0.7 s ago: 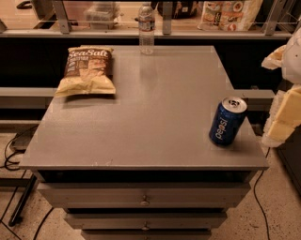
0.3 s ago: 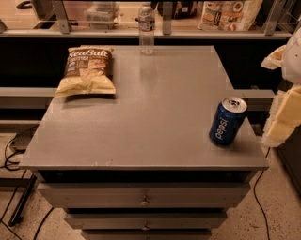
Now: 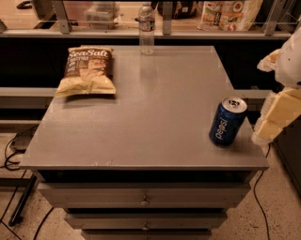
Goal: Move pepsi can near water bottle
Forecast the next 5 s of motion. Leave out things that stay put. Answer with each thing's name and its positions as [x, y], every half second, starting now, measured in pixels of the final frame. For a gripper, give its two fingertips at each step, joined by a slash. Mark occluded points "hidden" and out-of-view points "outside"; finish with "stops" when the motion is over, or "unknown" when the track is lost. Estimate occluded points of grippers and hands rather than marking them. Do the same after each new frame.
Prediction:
blue Pepsi can: [228, 121] [228, 121] [228, 121] [228, 121] [225, 110] [225, 87] [223, 75] [218, 70] [211, 54] [204, 43] [198, 44]
robot gripper: [258, 140]/[259, 66] [247, 138]/[250, 71] [236, 141]/[240, 79] [229, 136]/[233, 93] [224, 120]/[229, 86] [222, 95]/[230, 61] [220, 83]/[229, 49] [214, 77]/[223, 47] [207, 59]/[216, 34] [200, 47]/[208, 26] [193, 47]/[202, 27]

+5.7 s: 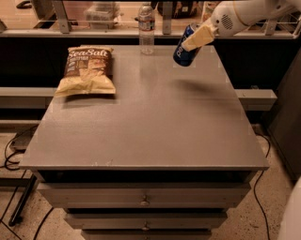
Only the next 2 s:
blue Pepsi can: [189, 45] [182, 42] [178, 42] [173, 42] [168, 43]
robot gripper: [184, 46]/[193, 28] [177, 43]/[185, 27] [172, 42]/[181, 27] [167, 42]/[176, 27] [162, 43]/[171, 28]

